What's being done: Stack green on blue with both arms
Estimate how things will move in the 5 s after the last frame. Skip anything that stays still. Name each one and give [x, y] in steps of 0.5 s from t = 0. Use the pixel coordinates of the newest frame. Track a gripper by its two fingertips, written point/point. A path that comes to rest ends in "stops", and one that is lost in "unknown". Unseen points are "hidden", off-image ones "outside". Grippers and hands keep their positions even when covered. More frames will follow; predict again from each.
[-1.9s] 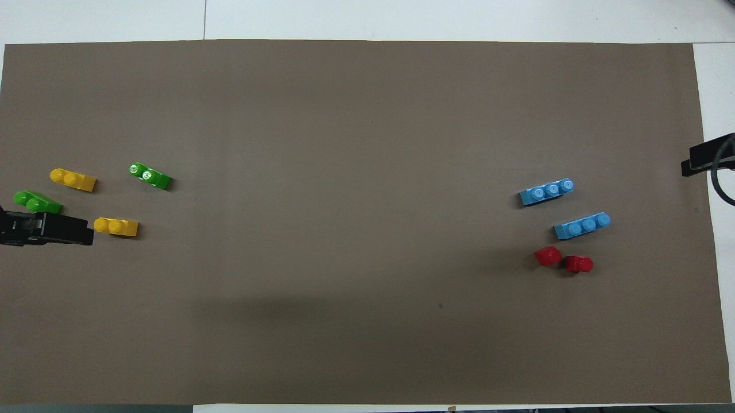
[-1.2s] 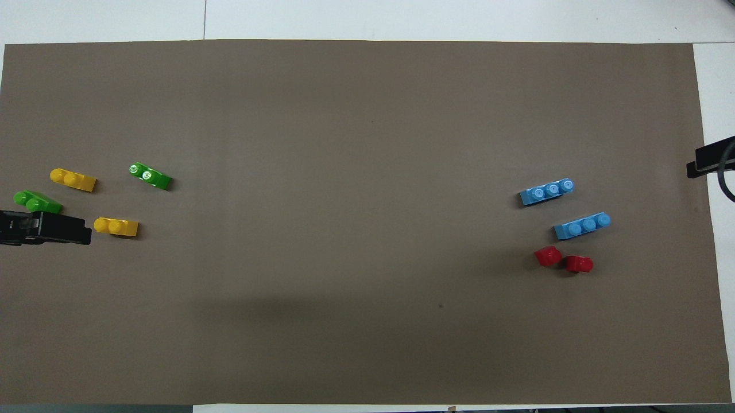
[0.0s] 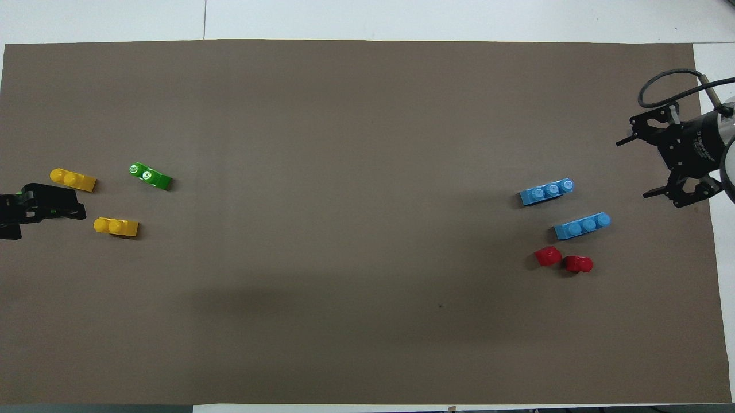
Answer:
robot's left gripper: [75, 212]/[14, 230] [99, 185]/[52, 219] [123, 161]/[91, 200] [130, 156]/[107, 194] [135, 151]/[119, 190] [138, 146]/[125, 184] [145, 150]/[131, 187] [137, 152]/[124, 189] [142, 148]/[129, 186] stops
robot's right gripper: [654, 190]/[626, 144] [610, 188]/[595, 143] [590, 196]/[577, 154] [580, 199]/[566, 158] [575, 200]/[562, 160] [565, 203]/[552, 165] [561, 206]/[548, 168] [561, 206]/[548, 169] [561, 207]/[550, 173] [566, 205]/[557, 175] [560, 197]/[556, 183]

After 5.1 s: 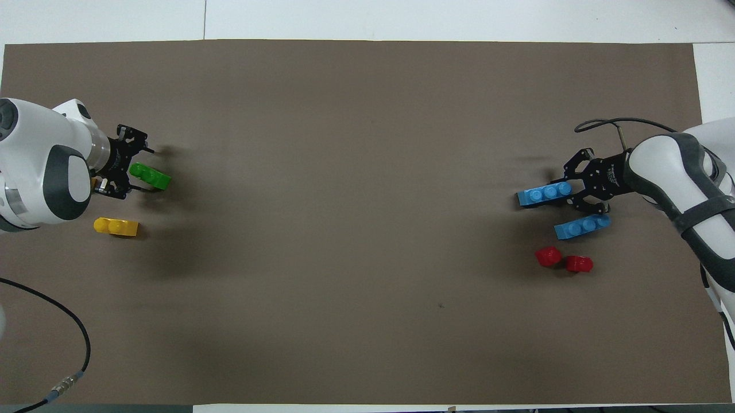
green brick: [150, 176] [152, 172] [155, 165] [161, 158] [190, 160] [255, 180] [329, 214] [359, 225] [366, 223] hidden hidden
long blue brick: [544, 194] [532, 175] [483, 175] [434, 185] [402, 201] [392, 211] [389, 217] stops
robot's left gripper: [147, 150]/[135, 184] [146, 161]/[141, 174] [152, 153]/[147, 167] [147, 147]/[142, 163] [198, 154]/[196, 171] [272, 180]/[271, 198] [316, 205]/[316, 222] [344, 215]/[345, 232] [354, 213]/[355, 229] [360, 209]/[360, 225] [364, 211]/[364, 226]
robot's right gripper: [559, 197]/[554, 183] [547, 180]/[542, 165] [491, 182]/[486, 166] [431, 196]/[428, 180] [415, 213]/[413, 197] [413, 219]/[412, 204] [406, 225]/[404, 210] stops

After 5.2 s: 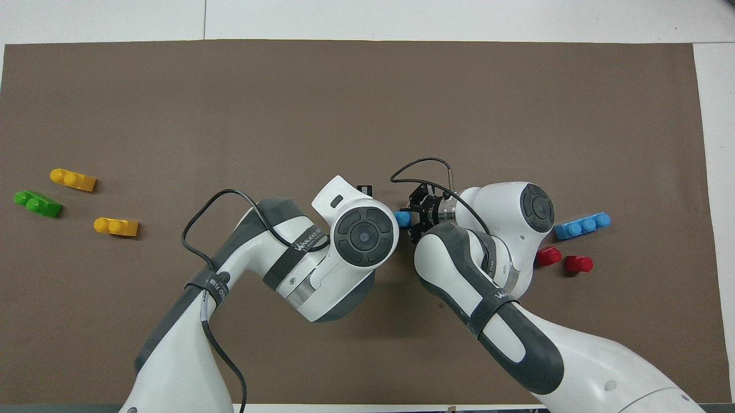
robot's left gripper: [364, 210]/[365, 225] [367, 209]/[367, 224] [367, 208]/[367, 224] [342, 173]/[342, 215] [276, 136]/[272, 180] [216, 128]/[198, 169] [180, 136]/[146, 168] [159, 159]/[111, 176] [137, 182]/[81, 192] [103, 210]/[40, 218] [105, 210]/[43, 219]
robot's right gripper: [405, 226]/[404, 211] [405, 226]/[404, 211] [405, 226]/[404, 211] [407, 226]/[406, 209] [422, 232]/[423, 196] [456, 226]/[452, 187] [492, 223]/[477, 186] [557, 204]/[522, 176] [611, 183]/[562, 167] [660, 171]/[603, 165] [669, 173]/[612, 166]

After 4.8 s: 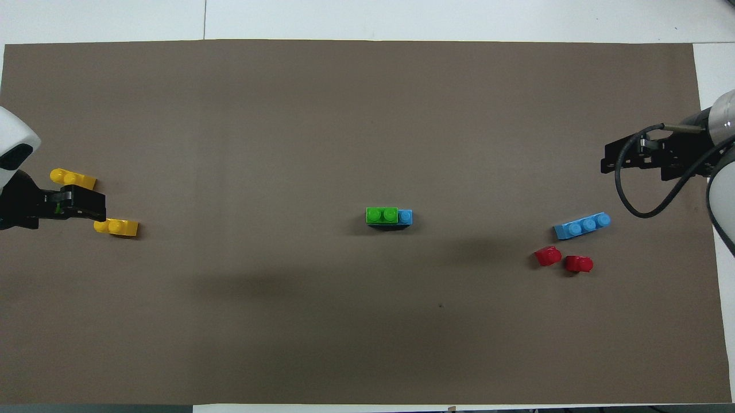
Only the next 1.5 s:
robot's left gripper: [99, 213]/[36, 221] [102, 206]/[39, 215] [98, 198]/[34, 207] [99, 201]/[36, 204]
robot's right gripper: [662, 173]/[606, 166] [680, 172]/[621, 167] stops

